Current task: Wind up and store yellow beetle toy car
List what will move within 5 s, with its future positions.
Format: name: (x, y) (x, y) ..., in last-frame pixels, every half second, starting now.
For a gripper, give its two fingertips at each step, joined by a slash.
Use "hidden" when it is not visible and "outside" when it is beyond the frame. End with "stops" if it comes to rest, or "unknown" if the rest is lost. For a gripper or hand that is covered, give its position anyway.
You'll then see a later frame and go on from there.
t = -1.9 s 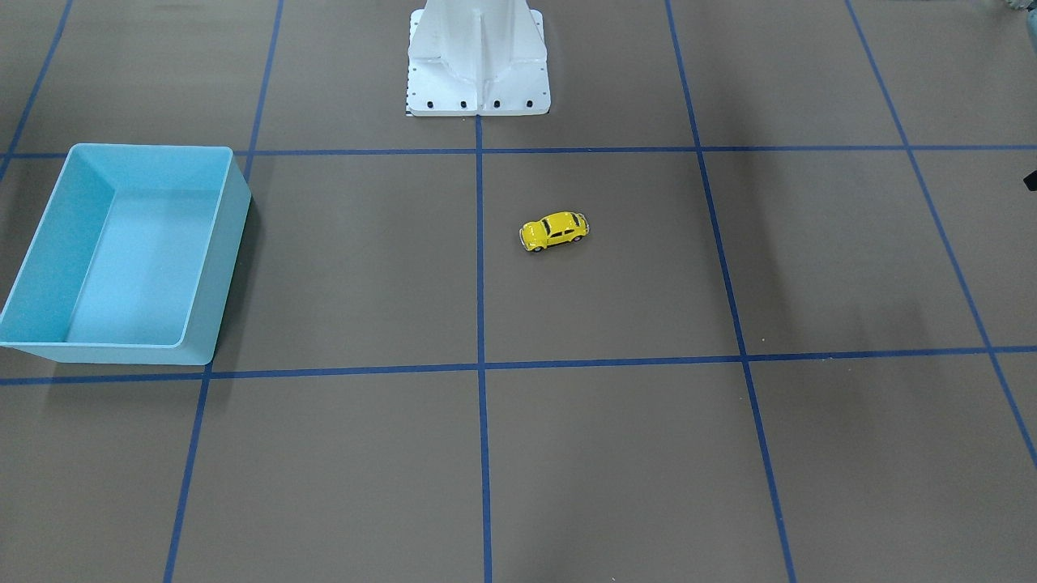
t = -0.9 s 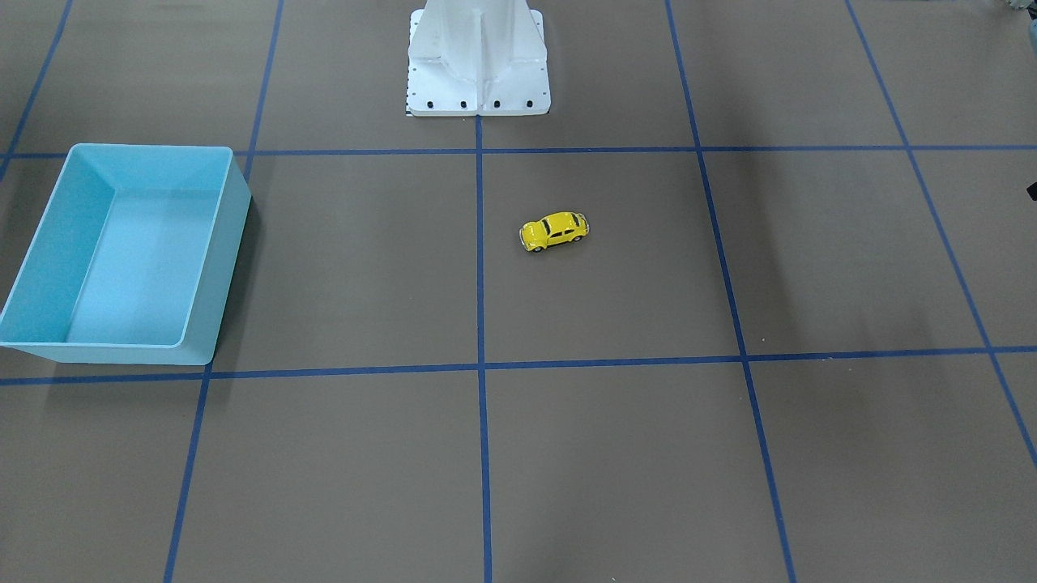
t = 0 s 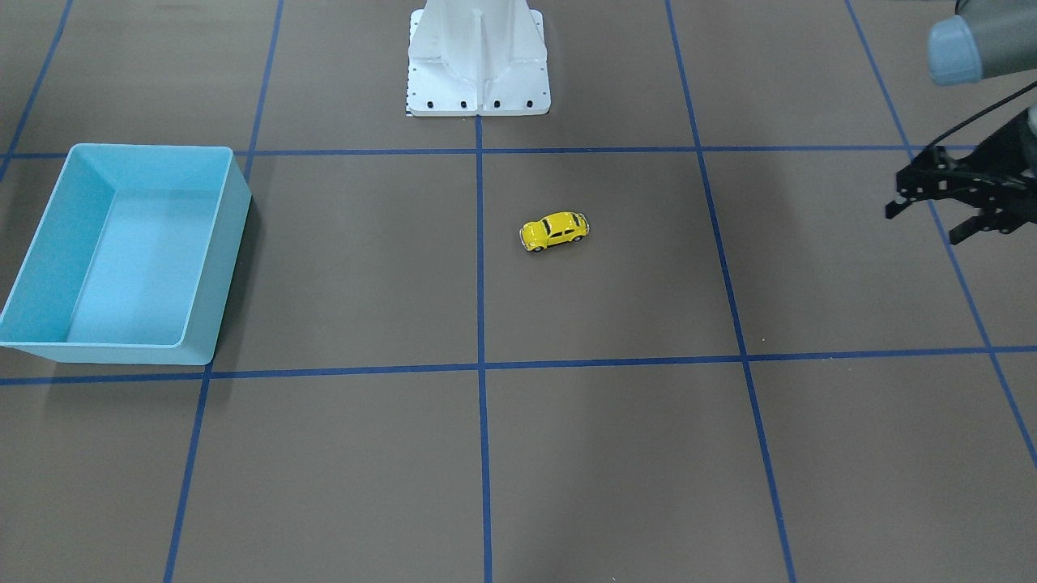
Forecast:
robot's left gripper: (962, 237)/(902, 216) (743, 242)/(695, 198) (602, 210)/(569, 161) (584, 221)/(565, 172) (564, 233)/(552, 186) (552, 244)/(537, 199) (544, 244)/(530, 201) (544, 250)/(530, 207) (543, 256)/(530, 213) stops

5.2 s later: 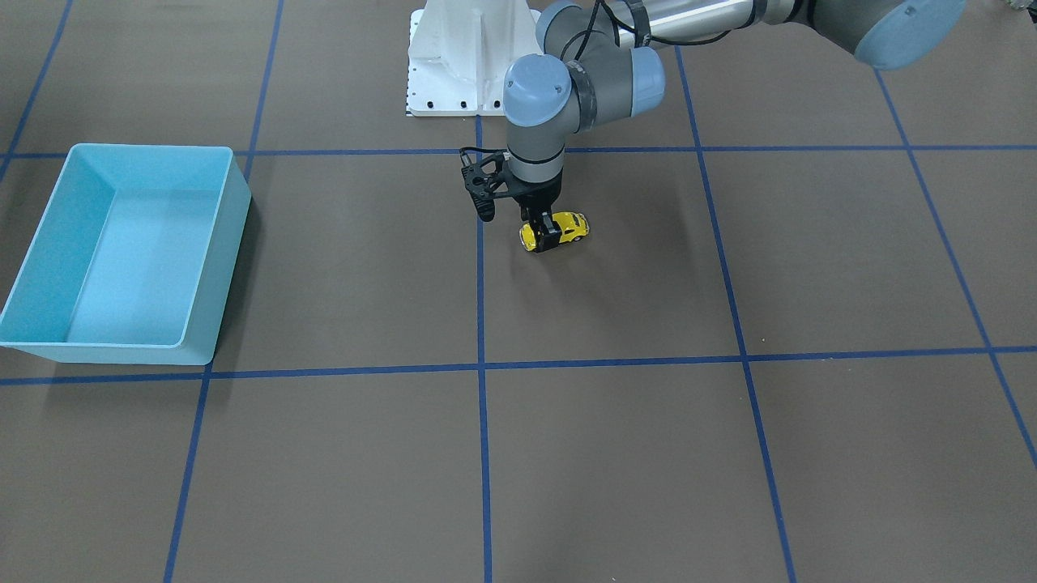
yellow beetle toy car: (554, 232) (551, 227) (592, 222) (637, 217) (678, 217) (686, 225) (693, 232) (703, 237) (710, 242) stops
robot's left gripper: (540, 251)/(525, 218) (535, 242)/(525, 220) (558, 230)/(547, 207) (617, 232)/(607, 208) (659, 230)/(651, 205) (669, 237)/(662, 213) (681, 246)/(676, 223) (688, 250)/(682, 226) (691, 252)/(685, 229) stops

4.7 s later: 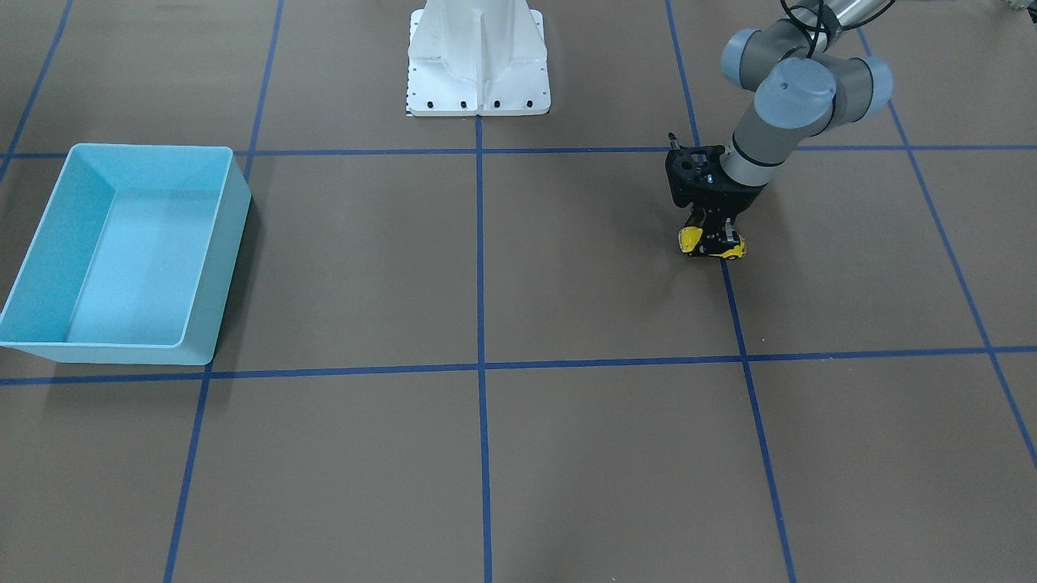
yellow beetle toy car: (713, 243) (720, 243) (726, 243) (733, 243) (741, 245) (751, 245) (760, 245) (766, 244) (771, 243) (772, 243) (744, 241)
robot's left gripper: (694, 255)/(689, 231) (698, 256)/(692, 233) (708, 254)/(701, 231) (712, 255)/(705, 232) (720, 256)/(713, 232) (729, 257)/(722, 234) (740, 256)/(732, 233) (746, 254)/(739, 231) (751, 255)/(744, 232) (756, 255)/(749, 231) (765, 259)/(753, 223)

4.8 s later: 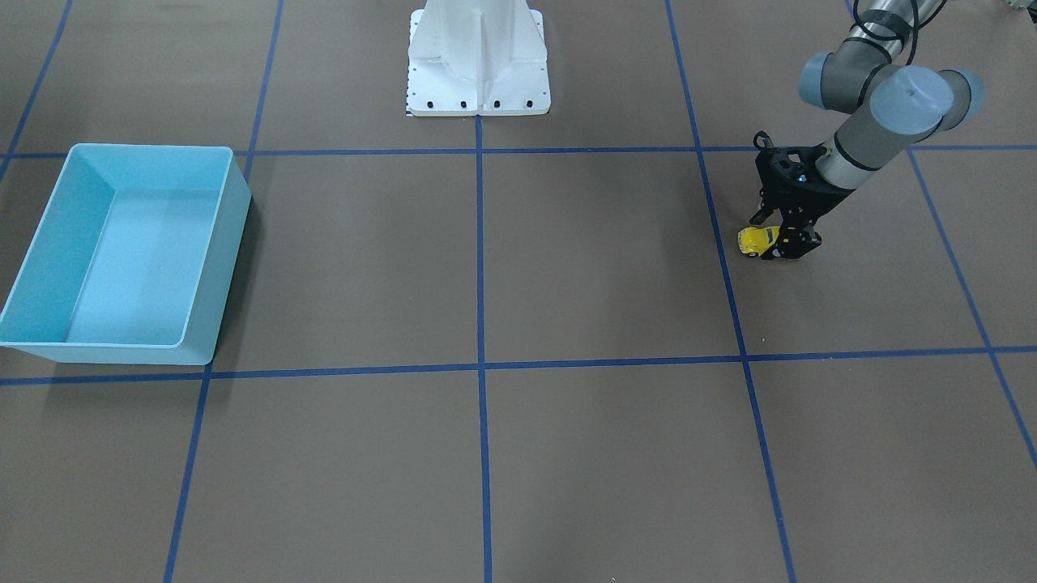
yellow beetle toy car: (773, 243) (685, 237) (597, 231) (532, 227) (518, 226) (505, 225) (496, 225) stops
robot's left gripper: (758, 254)/(750, 230) (783, 266)/(766, 222) (834, 276)/(807, 231) (918, 279)/(869, 241) (976, 262)/(918, 236) outside/(981, 231) outside/(1027, 209) outside outside stops
robot's right gripper: outside outside outside outside outside outside outside (32, 283)/outside (289, 238)/(241, 294) (391, 200)/(363, 254) (440, 183)/(423, 235)

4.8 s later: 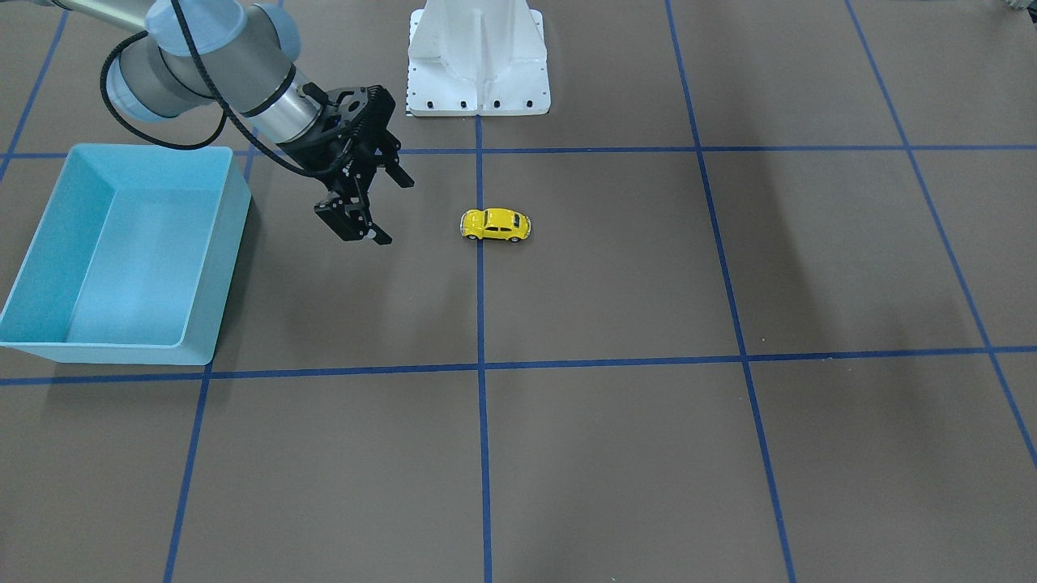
yellow beetle toy car: (496, 225) (496, 225) (496, 225) (496, 225) (496, 225) (496, 225) (496, 225) (496, 225) (495, 227) (481, 233) (448, 242)
robot's right gripper: (427, 186)/(407, 238) (470, 171)/(458, 222) (493, 182)/(486, 227) (496, 190)/(492, 234) (506, 210)/(502, 254) (514, 218)/(510, 262) (511, 215)/(507, 258) (512, 208)/(504, 253) (508, 218)/(504, 250) (505, 227)/(502, 249) (468, 236)/(462, 260)

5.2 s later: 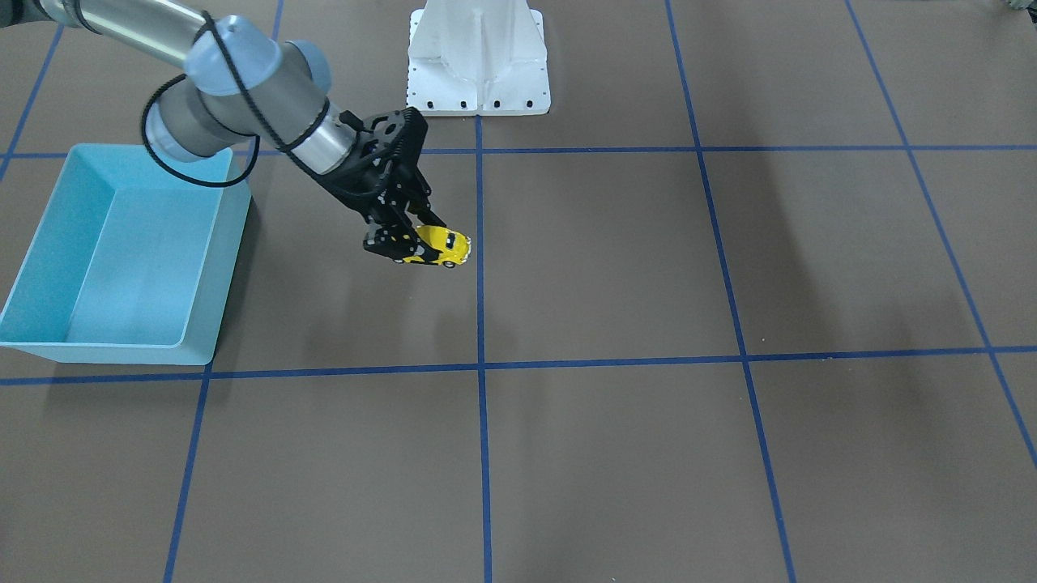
yellow beetle toy car: (433, 246) (290, 220) (157, 204) (103, 254) (165, 248) stops
robot's right gripper: (418, 234)/(409, 260) (255, 192)/(239, 220) (95, 188)/(81, 215) (97, 235)/(88, 262) (164, 234)/(158, 259) (185, 228)/(180, 253) (180, 220)/(175, 245) (177, 209)/(169, 255) (157, 198)/(138, 250) (84, 185)/(26, 238) outside

